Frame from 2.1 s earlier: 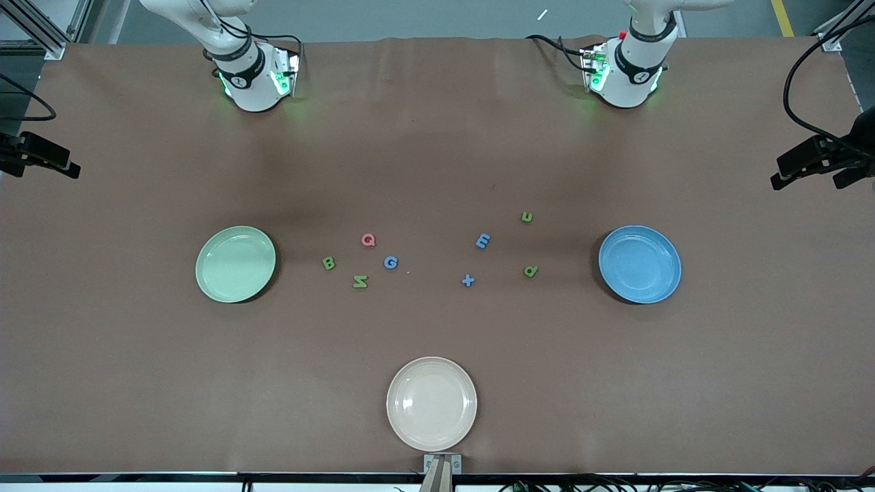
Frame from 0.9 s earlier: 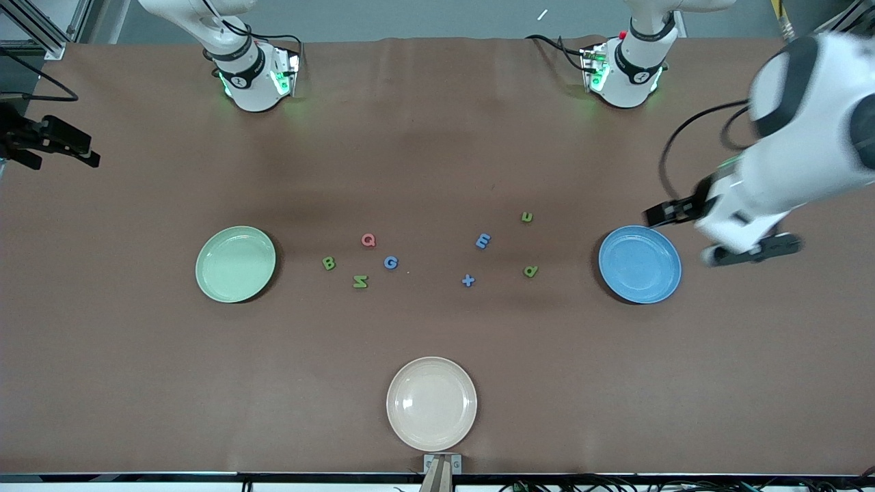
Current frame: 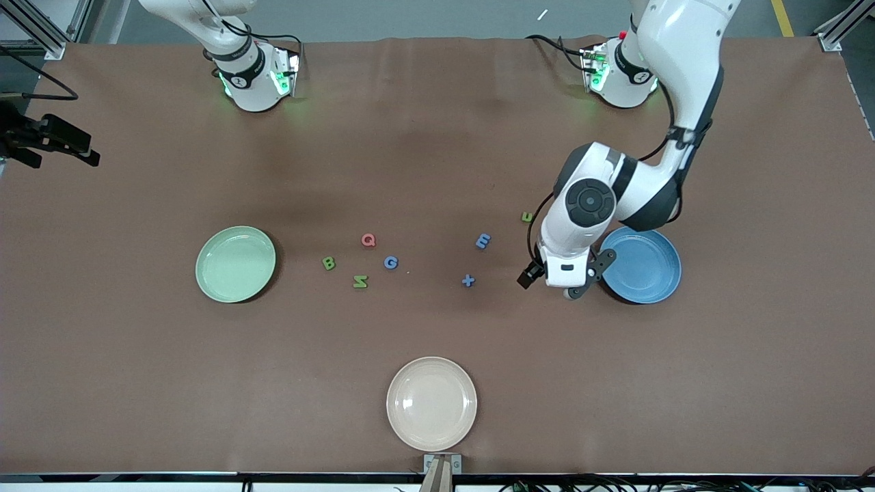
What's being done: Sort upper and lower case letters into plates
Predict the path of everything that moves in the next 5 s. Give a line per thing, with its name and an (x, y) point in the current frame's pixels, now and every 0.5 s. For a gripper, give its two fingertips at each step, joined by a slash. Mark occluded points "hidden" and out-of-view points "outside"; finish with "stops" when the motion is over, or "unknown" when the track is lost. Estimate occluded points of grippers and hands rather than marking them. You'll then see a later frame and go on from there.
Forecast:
robot's left gripper: (528, 281)/(553, 254) (518, 291)/(537, 264) (522, 289)/(540, 264) (522, 287)/(539, 263) (525, 282)/(538, 263) (526, 279)/(535, 267) (527, 279)/(535, 269) (562, 268)/(573, 260) (625, 246)/(640, 244) (645, 253)/(660, 253) (646, 254)/(660, 255)
robot's right gripper: (43, 164)/(96, 161) (48, 163)/(101, 161) (46, 163)/(100, 161) (40, 163)/(94, 161) (31, 164)/(87, 161) (34, 163)/(89, 161) (35, 163)/(89, 161) (30, 163)/(84, 162) (60, 206)/(109, 206) (121, 222)/(166, 227) (234, 235)/(275, 245)

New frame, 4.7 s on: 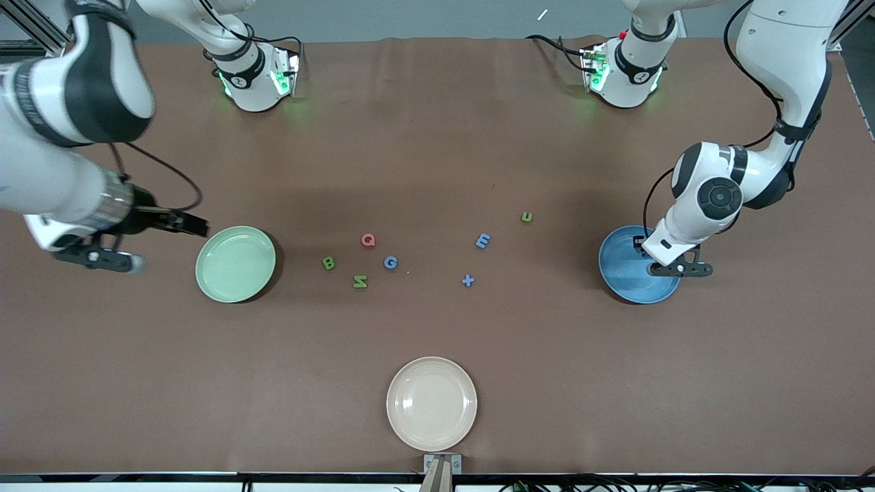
robot's left gripper: (645, 254)/(659, 254) (645, 255)/(660, 255) (611, 251)/(647, 255) (563, 231)/(600, 237) (515, 226)/(550, 230) (506, 217)/(533, 221) (511, 212)/(533, 215) (515, 212)/(532, 215) (521, 214)/(530, 215) (546, 224)/(555, 224) (602, 244)/(612, 245)
robot's right gripper: (163, 224)/(207, 232) (276, 237)/(315, 247) (339, 245)/(374, 255) (364, 251)/(396, 263) (374, 254)/(402, 265) (379, 257)/(403, 267) (384, 260)/(402, 267) (386, 263)/(398, 268) (338, 268)/(350, 272) (257, 256)/(270, 258) (237, 252)/(249, 252)

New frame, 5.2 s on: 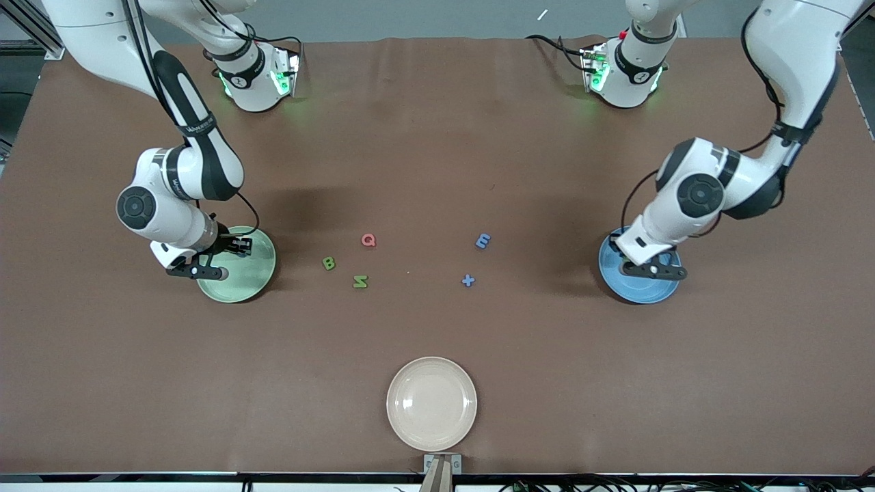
robot's left gripper: (622, 253)/(632, 254) (644, 280)/(654, 281) (642, 283)/(653, 285) (634, 281)/(671, 286) (570, 253)/(610, 256) (493, 225)/(530, 235) (469, 224)/(501, 236) (469, 231)/(495, 242) (474, 236)/(493, 245) (479, 240)/(488, 244) (483, 244)/(492, 248)
robot's right gripper: (237, 251)/(249, 252) (238, 247)/(250, 248) (233, 245)/(257, 247) (276, 239)/(311, 245) (340, 229)/(374, 236) (357, 233)/(387, 239) (359, 233)/(387, 239) (360, 235)/(386, 239) (355, 240)/(379, 244) (360, 242)/(375, 245) (345, 253)/(358, 255)

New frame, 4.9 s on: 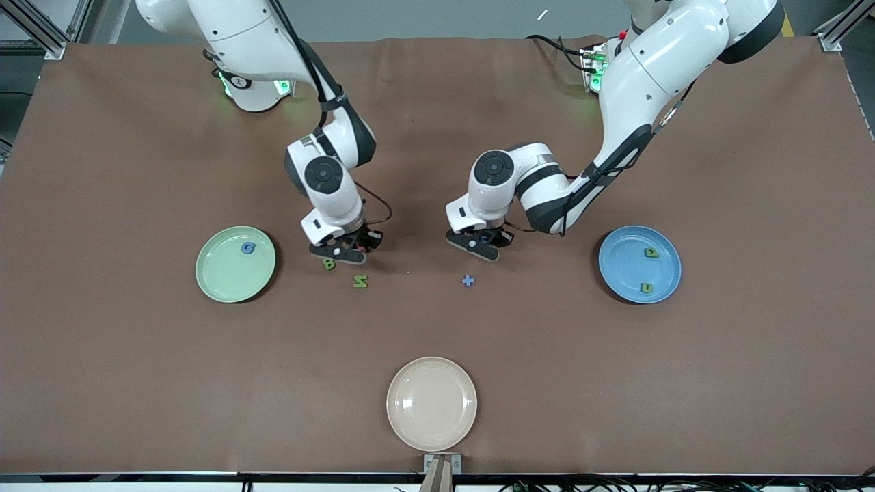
robot's left gripper: (479, 241)/(488, 245) (504, 251)/(514, 255) (560, 249)/(571, 253) (617, 251)/(627, 255) (624, 254)/(633, 259) (626, 252)/(635, 256) (618, 250)/(643, 261) (561, 252)/(598, 262) (486, 259)/(524, 261) (461, 265)/(497, 264) (452, 281)/(487, 281)
robot's right gripper: (356, 247)/(368, 249) (279, 268)/(293, 268) (211, 269)/(224, 268) (215, 262)/(228, 261) (211, 262)/(234, 260) (239, 259)/(276, 262) (289, 254)/(320, 270) (306, 253)/(328, 276) (322, 252)/(340, 272) (327, 257)/(338, 270) (327, 258)/(337, 269)

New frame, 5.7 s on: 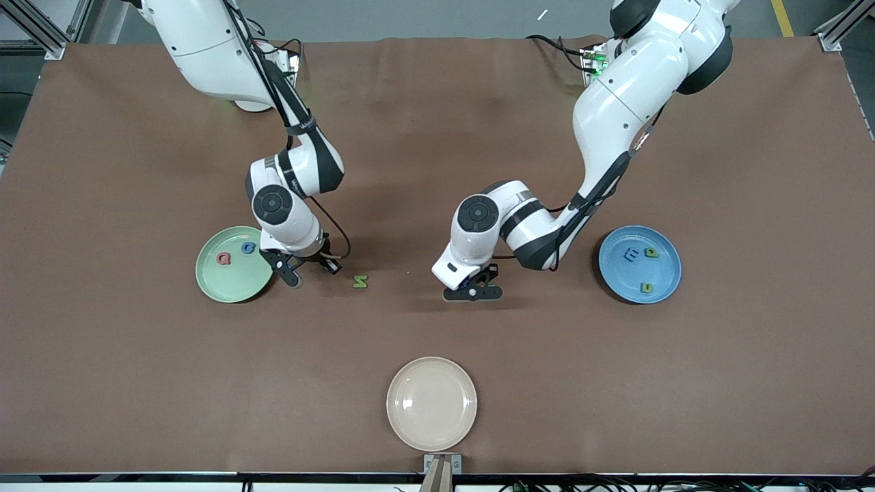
robot's left gripper: (458, 285)/(471, 284) (458, 285)/(471, 284) (477, 282)/(491, 281) (536, 257)/(549, 257) (589, 251)/(603, 253) (621, 252)/(634, 255) (622, 253)/(635, 256) (631, 257)/(644, 261) (652, 270)/(665, 274) (654, 273)/(667, 278) (652, 275)/(689, 287)
robot's right gripper: (326, 259)/(334, 268) (276, 267)/(287, 275) (238, 267)/(249, 273) (249, 262)/(260, 267) (247, 254)/(265, 262) (240, 248)/(273, 261) (301, 248)/(332, 265) (330, 263)/(362, 277) (338, 275)/(371, 279) (348, 276)/(379, 278) (350, 278)/(380, 278)

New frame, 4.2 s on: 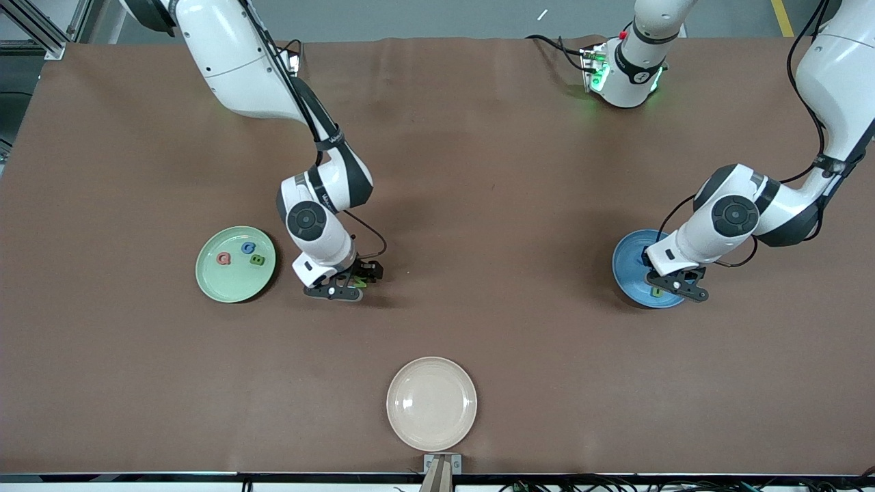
green letter N: (360, 282) (360, 282) (360, 282) hidden hidden hidden (238, 275) stops
robot's left gripper: (653, 271)/(666, 276) (653, 274)/(674, 281) (655, 278)/(693, 289) (650, 279)/(688, 290) (633, 280)/(670, 289) (620, 271)/(658, 279) (613, 264)/(653, 270) (663, 256)/(707, 263) (730, 218)/(782, 223) (781, 207)/(840, 211) (786, 194)/(847, 198)
robot's right gripper: (342, 277)/(374, 279) (349, 276)/(379, 277) (350, 279)/(380, 278) (353, 282)/(372, 281) (338, 283)/(351, 283) (248, 283)/(262, 282) (231, 274)/(244, 272) (230, 273)/(244, 271) (210, 273)/(246, 268) (162, 259)/(204, 258) (104, 251)/(150, 254)

